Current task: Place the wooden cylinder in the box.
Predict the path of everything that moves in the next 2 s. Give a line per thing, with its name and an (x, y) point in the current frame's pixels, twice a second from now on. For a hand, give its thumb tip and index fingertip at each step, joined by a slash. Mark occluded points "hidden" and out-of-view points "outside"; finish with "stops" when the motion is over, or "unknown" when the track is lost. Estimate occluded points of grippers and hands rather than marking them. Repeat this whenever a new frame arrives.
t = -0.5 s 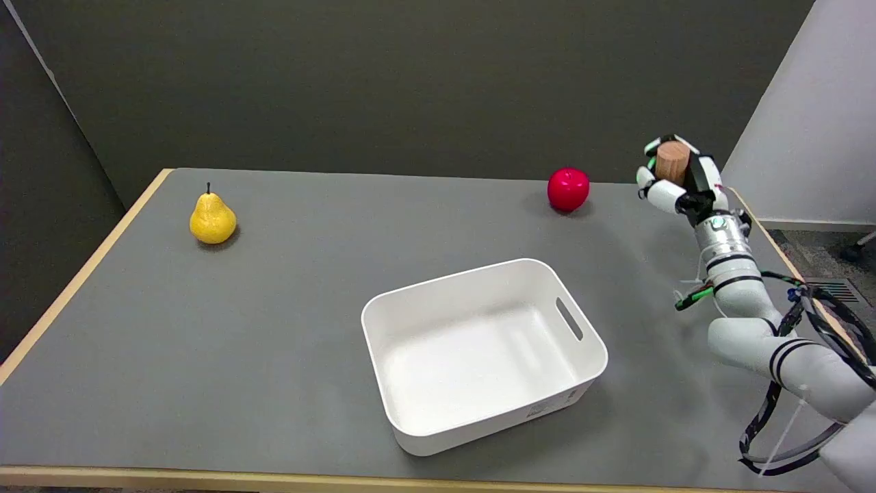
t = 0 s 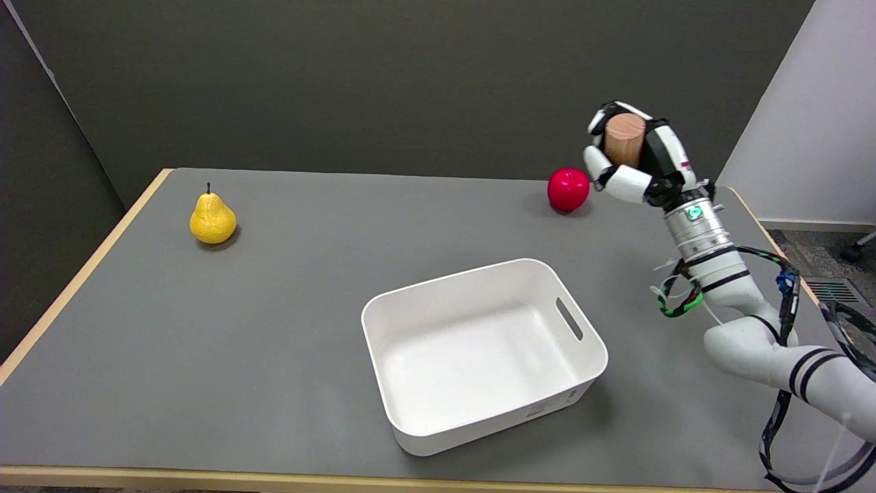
wooden cylinder: (623, 144) (561, 183) (530, 249) (516, 259) (523, 353)
white five-fingered robot hand: (590, 152)/(593, 130) (524, 199)/(523, 167) (487, 264)/(476, 226) (472, 271)/(465, 237) (531, 234)/(487, 171)

